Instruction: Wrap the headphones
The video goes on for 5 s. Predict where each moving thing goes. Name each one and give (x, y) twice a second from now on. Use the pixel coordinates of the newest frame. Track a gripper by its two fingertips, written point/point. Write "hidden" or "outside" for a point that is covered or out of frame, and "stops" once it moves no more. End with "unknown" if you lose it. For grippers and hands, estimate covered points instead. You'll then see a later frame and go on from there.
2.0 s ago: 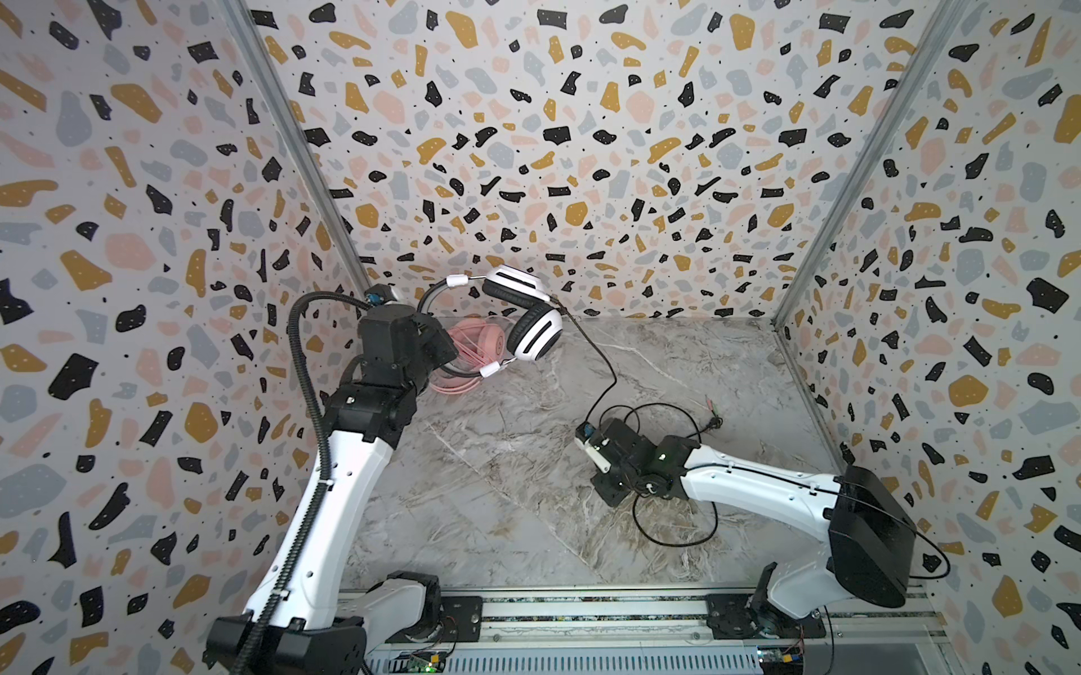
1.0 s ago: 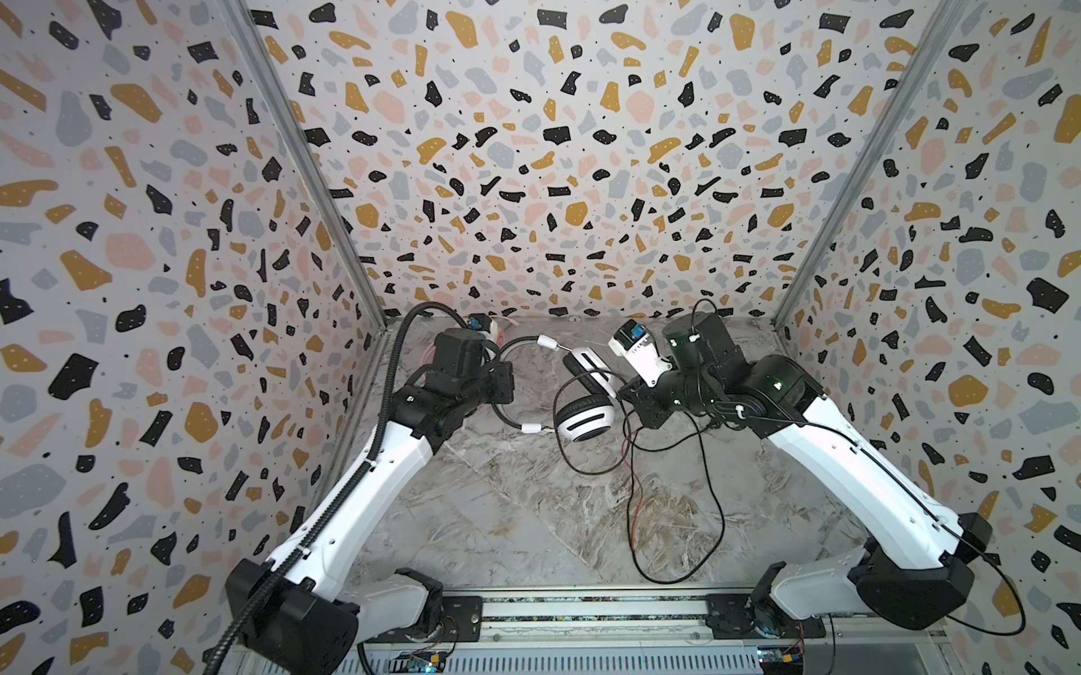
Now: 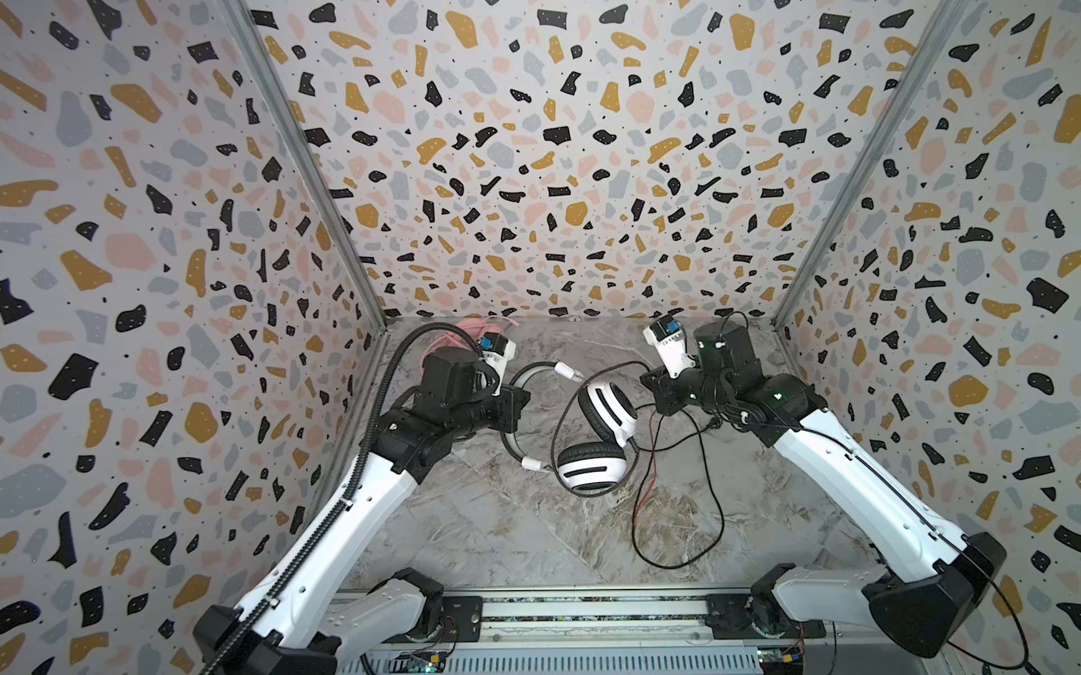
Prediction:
white and black headphones: (578, 430) (581, 417) (588, 407) (588, 386) (589, 366) (587, 344) (573, 318) (546, 280) (492, 267) (466, 277) (508, 357)
robot's left gripper: (528, 396)/(530, 396) (530, 377)/(532, 377) (540, 367)/(542, 367) (547, 358)/(548, 359) (547, 333)/(548, 333) (550, 313)/(551, 313) (542, 296)/(544, 295) (504, 276)/(505, 275) (438, 283)/(440, 282) (405, 299)/(407, 297) (440, 372)/(442, 371)
robot's right gripper: (639, 380)/(640, 380) (644, 394)/(645, 394) (635, 405)/(635, 405) (613, 416)/(625, 409) (597, 437)/(610, 425) (600, 469)/(617, 452) (572, 491)/(582, 477) (586, 500)/(586, 500) (600, 513)/(600, 512) (620, 488)/(621, 488) (647, 421)/(647, 421)

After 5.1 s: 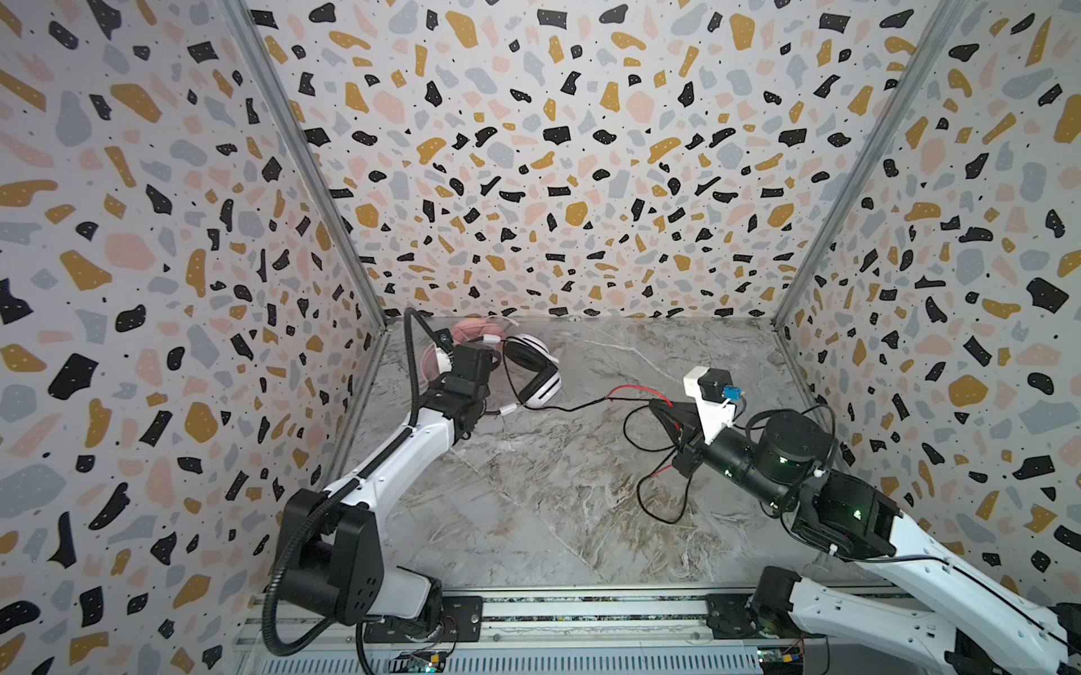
white and black headphones: (517, 373) (571, 424) (584, 457) (598, 483) (613, 456) (619, 415) (603, 374) (550, 336) (507, 310) (500, 332) (493, 355)
robot's left gripper: (453, 377)/(455, 376) (514, 398)/(516, 398) (537, 421)/(539, 422) (562, 437)/(563, 438) (571, 401)/(573, 402) (574, 376)/(576, 376) (563, 337)/(564, 337) (509, 312)/(510, 311) (447, 325)/(448, 324) (410, 355)/(411, 353) (411, 379)/(413, 378)
robot's right gripper: (651, 406)/(651, 406) (697, 332)/(697, 332) (703, 325)/(703, 325) (676, 373)/(676, 373) (638, 418)/(638, 418) (594, 426)/(595, 425) (585, 435)/(586, 434) (586, 461)/(586, 461) (603, 479)/(603, 479) (622, 472)/(622, 472) (637, 444)/(637, 444)

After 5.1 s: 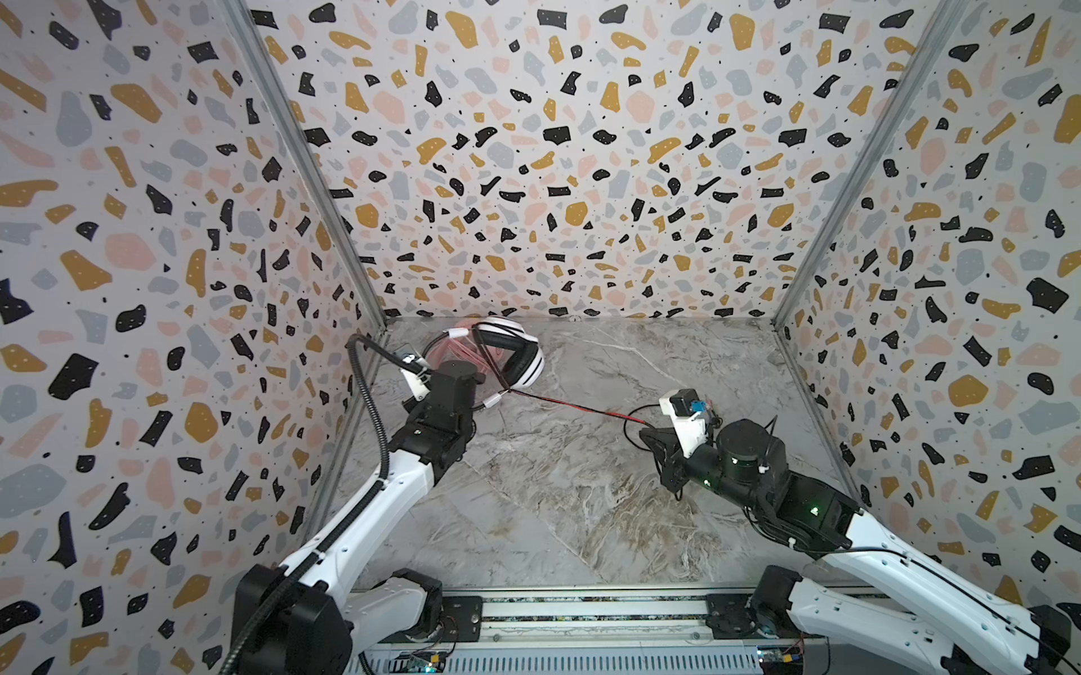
white and black headphones: (492, 359) (569, 406) (604, 443) (614, 460) (620, 464) (634, 458) (628, 431) (605, 395) (548, 353) (512, 346) (504, 361)
robot's left gripper: (424, 377)/(426, 376) (509, 383)/(511, 383) (548, 398)/(550, 399) (575, 416)/(577, 418) (569, 408)/(572, 410) (591, 398)/(593, 399) (593, 385)/(595, 386) (553, 360)/(555, 359) (496, 352)/(497, 351) (448, 363)/(450, 362) (445, 377)/(447, 375)
robot's right gripper: (640, 434)/(641, 434) (661, 385)/(661, 385) (689, 350)/(689, 350) (675, 365)/(675, 365) (646, 394)/(646, 394) (618, 420)/(620, 418) (600, 427)/(603, 425) (586, 435)/(587, 434) (591, 472)/(591, 472) (585, 499)/(585, 499) (597, 502)/(598, 502)

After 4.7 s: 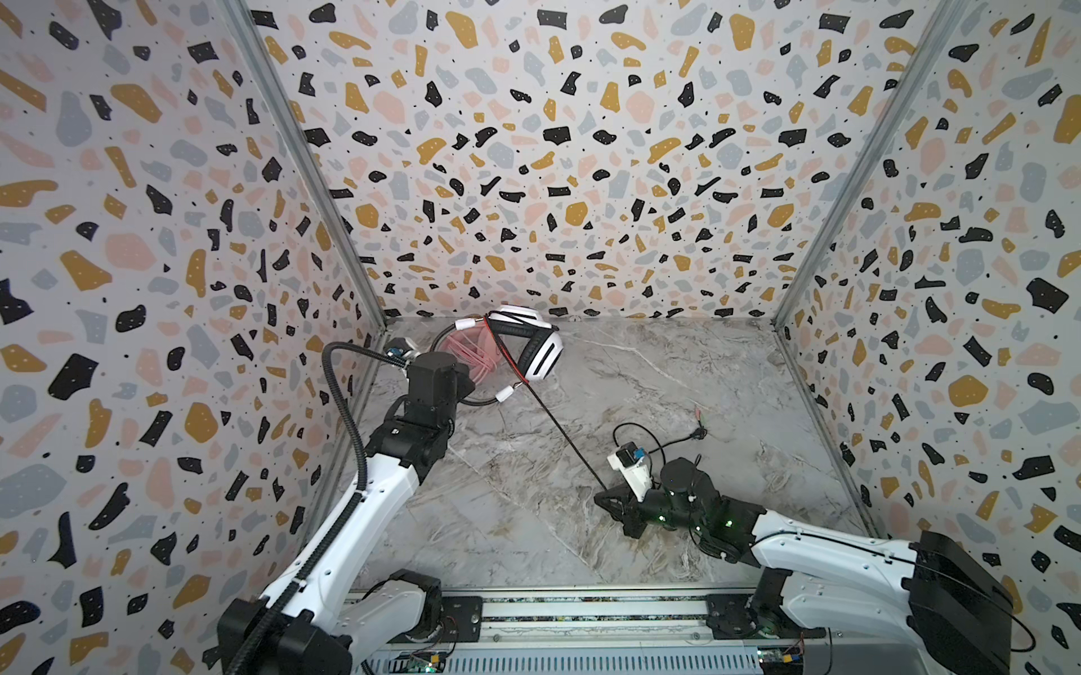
white and black headphones: (503, 353) (505, 366) (547, 405) (586, 443) (608, 467) (618, 490) (629, 482) (622, 444) (571, 373) (517, 371) (507, 386)
robot's left gripper: (443, 369)/(445, 368) (443, 383)/(445, 382) (489, 404)/(491, 404) (537, 412)/(539, 413) (563, 427)/(565, 428) (580, 440)/(581, 441) (590, 429)/(591, 430) (585, 401)/(587, 402) (512, 361)/(514, 360) (454, 383)/(456, 382) (441, 403)/(443, 402)
robot's right gripper: (593, 500)/(593, 499) (597, 502)/(598, 501) (600, 462)/(601, 461) (633, 410)/(633, 410) (639, 402)/(640, 401) (623, 429)/(631, 422) (607, 431)/(613, 425) (601, 442)/(602, 440) (593, 461)/(593, 461) (603, 473)/(603, 472) (595, 480)/(595, 480)

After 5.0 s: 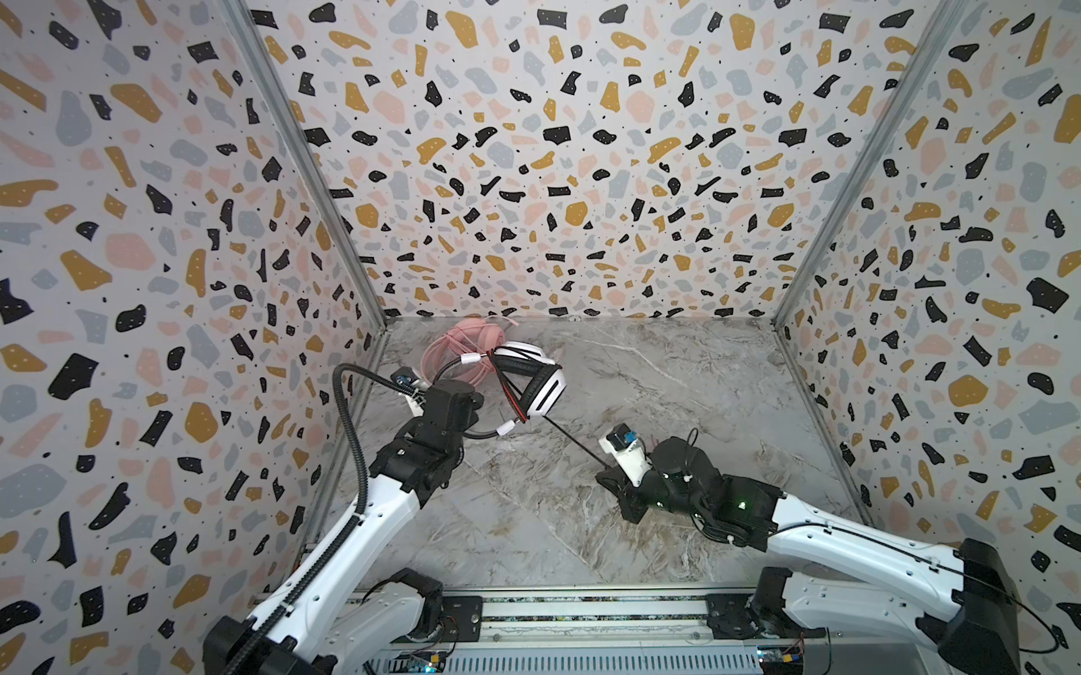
white and black headphones: (507, 386) (525, 393) (565, 434) (584, 465) (596, 471) (609, 464) (604, 431) (585, 383) (561, 366) (535, 356) (501, 328)
robot's left gripper: (441, 403)/(443, 402) (455, 401)/(457, 400) (506, 410)/(508, 410) (537, 427)/(539, 428) (564, 432)/(565, 433) (578, 403)/(580, 404) (567, 382)/(568, 382) (537, 354)/(539, 354) (500, 355)/(501, 354) (468, 361)/(470, 359) (437, 353)/(439, 351)
robot's right gripper: (595, 480)/(595, 480) (577, 479)/(577, 478) (617, 416)/(619, 414) (631, 394)/(635, 392) (624, 394)/(627, 391) (599, 433)/(601, 431) (599, 444)/(600, 444) (599, 448)/(599, 447) (603, 452)/(603, 452) (604, 457)/(604, 457) (577, 499)/(578, 498)

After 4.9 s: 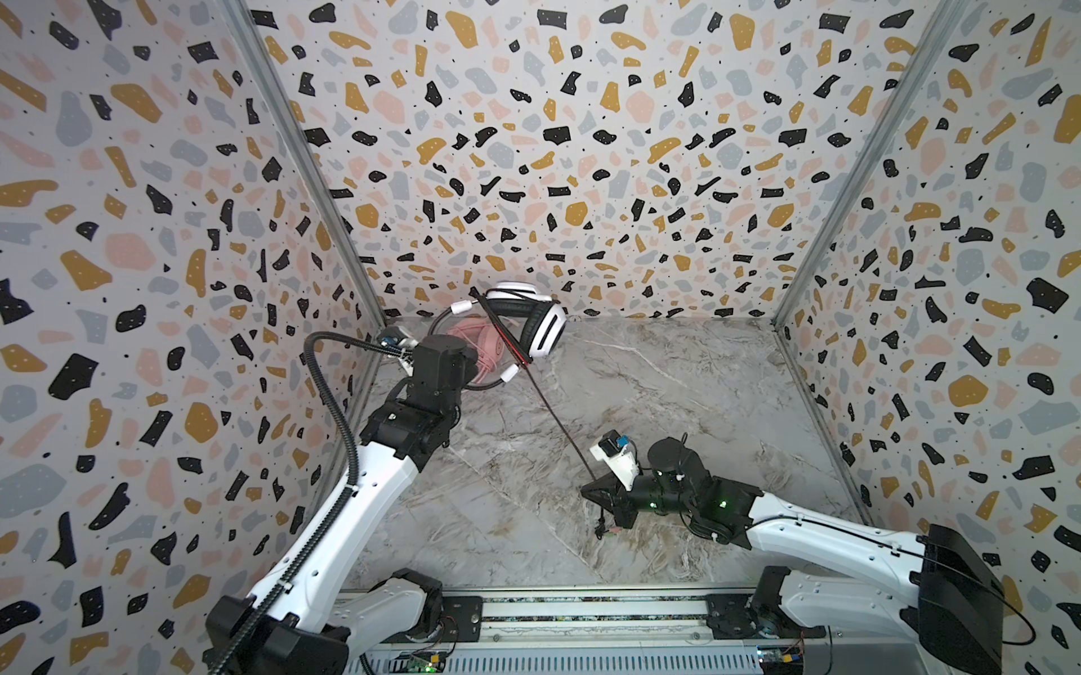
white and black headphones: (503, 331) (493, 319) (502, 358) (554, 412) (591, 452) (595, 466) (608, 456) (605, 442) (599, 427) (596, 408) (594, 388)
robot's left gripper: (444, 358)/(446, 356) (432, 346)/(434, 344) (440, 379)/(442, 378) (488, 403)/(490, 402) (539, 418)/(541, 418) (545, 421)/(547, 422) (560, 406)/(562, 406) (553, 399)/(555, 399) (544, 409)/(546, 409) (546, 402)/(548, 402) (535, 384)/(536, 383)
robot's right gripper: (581, 492)/(581, 491) (575, 502)/(575, 501) (599, 437)/(600, 436) (607, 391)/(607, 390) (627, 375)/(628, 375) (614, 412)/(614, 411) (618, 430)/(620, 425) (630, 441)/(638, 430) (654, 446)/(669, 442) (673, 447)/(690, 445) (672, 454)/(688, 452)

